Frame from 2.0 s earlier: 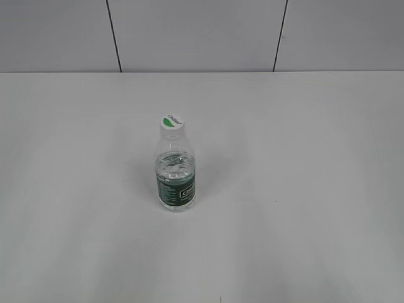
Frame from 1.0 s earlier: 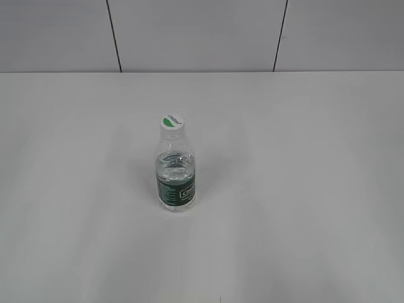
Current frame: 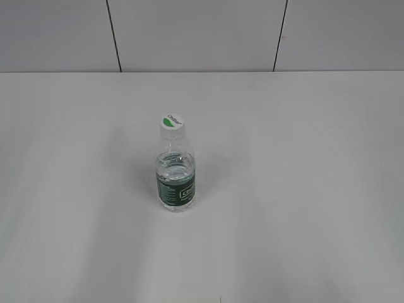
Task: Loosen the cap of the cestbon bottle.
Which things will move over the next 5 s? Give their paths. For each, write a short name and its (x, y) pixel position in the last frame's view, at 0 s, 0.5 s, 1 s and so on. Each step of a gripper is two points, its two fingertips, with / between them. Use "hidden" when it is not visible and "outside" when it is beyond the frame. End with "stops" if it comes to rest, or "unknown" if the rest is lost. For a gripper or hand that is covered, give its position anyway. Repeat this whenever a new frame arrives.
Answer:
clear water bottle with green label: (175, 167) (175, 167) (175, 167) (175, 167) (175, 167) (175, 167) (175, 167) (176, 162) (178, 158) (180, 162) (199, 161)
white and green bottle cap: (172, 124) (172, 124) (172, 124) (172, 124) (172, 124) (172, 124) (172, 124) (170, 119) (170, 115) (174, 119) (197, 121)
robot's left gripper: outside outside (63, 123)/(92, 137) (121, 190)/(139, 216) (144, 165)/(159, 193) (155, 156)/(169, 184) (174, 161)/(187, 189) (180, 162)/(189, 181) (184, 162)/(193, 182) (184, 163)/(192, 184) (207, 165)/(215, 188)

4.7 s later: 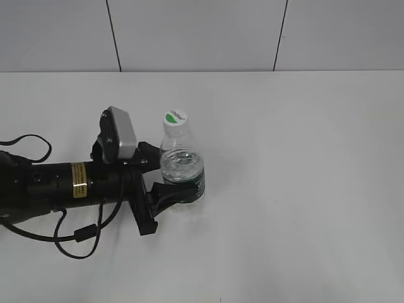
clear water bottle with green label: (182, 162) (211, 161) (214, 166) (216, 169) (216, 170) (217, 172) (218, 177) stops
white and green bottle cap: (175, 120) (213, 121) (215, 123) (217, 124) (217, 125) (218, 128) (220, 133) (221, 136) stops
robot's left gripper: (187, 164)/(195, 185) (216, 160)/(224, 183) (218, 165)/(227, 186) (219, 170)/(228, 191) (220, 170)/(228, 191) (221, 174)/(228, 195) (222, 179)/(229, 202) stops
robot's right gripper: outside outside outside outside outside (388, 134)/outside (274, 101)/(302, 92) (221, 122)/(247, 111) (213, 141)/(238, 129) (213, 145)/(237, 134) (216, 144)/(231, 135)

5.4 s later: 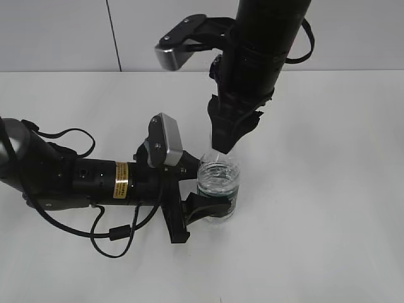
robot's right gripper: (222, 148)/(226, 132) (228, 148)/(221, 131) (225, 150)/(217, 117) (206, 133)/(237, 116) (204, 128)/(239, 122) (206, 133)/(241, 126) (209, 141)/(236, 135) (213, 142)/(231, 135) (223, 146)/(222, 129) (225, 145)/(220, 128) (225, 146)/(219, 126)

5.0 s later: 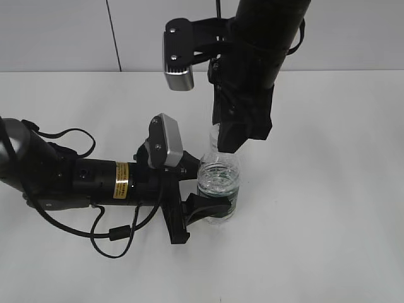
white and green bottle cap: (222, 134) (222, 134) (222, 134) (222, 134) (223, 134) (223, 134) (222, 133) (223, 129) (230, 115) (238, 101) (273, 88)
robot's right gripper: (226, 147)/(219, 126) (225, 141)/(222, 111) (206, 126)/(240, 118) (205, 133)/(239, 127) (206, 142)/(236, 136) (211, 142)/(231, 136) (221, 146)/(221, 130) (226, 145)/(216, 128) (231, 131)/(221, 113) (237, 116)/(230, 97) (262, 98)/(271, 83)

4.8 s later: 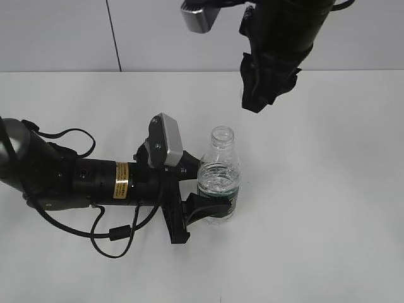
clear water bottle with green label: (218, 179) (218, 179) (218, 179) (216, 170) (213, 161) stops
white and green bottle cap: (253, 94) (302, 78) (345, 81) (329, 130) (317, 162) (310, 171) (304, 174) (298, 180) (296, 186) stops
robot's left gripper: (222, 179)/(229, 202) (222, 179)/(229, 202) (222, 179)/(229, 202) (221, 175)/(228, 196) (215, 158)/(225, 178) (218, 152)/(228, 172) (217, 154)/(227, 174) (215, 156)/(225, 176) (215, 156)/(225, 176) (215, 148)/(229, 175) (206, 147)/(218, 175)
robot's right gripper: (252, 105)/(256, 88) (291, 86)/(305, 76) (334, 90)/(349, 84) (318, 140)/(333, 137) (307, 172)/(321, 169) (300, 187)/(314, 184) (295, 179)/(308, 176) (291, 185)/(303, 181) (285, 189)/(309, 182) (285, 194)/(310, 187) (288, 198)/(312, 190)

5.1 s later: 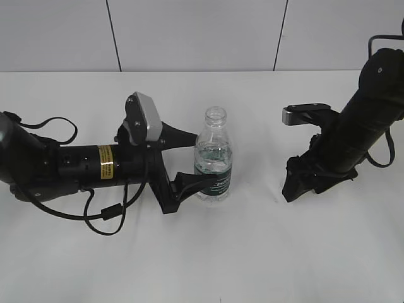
robot's left gripper: (202, 147)/(214, 174) (181, 165)/(185, 197) (127, 126)/(135, 155) (17, 123)/(43, 144) outside/(17, 119) outside outside outside outside stops
robot's right gripper: (289, 199)/(313, 191) (298, 194)/(321, 183) (300, 167)/(324, 155) (307, 141)/(333, 128) (354, 100)/(384, 88) outside outside outside outside outside outside

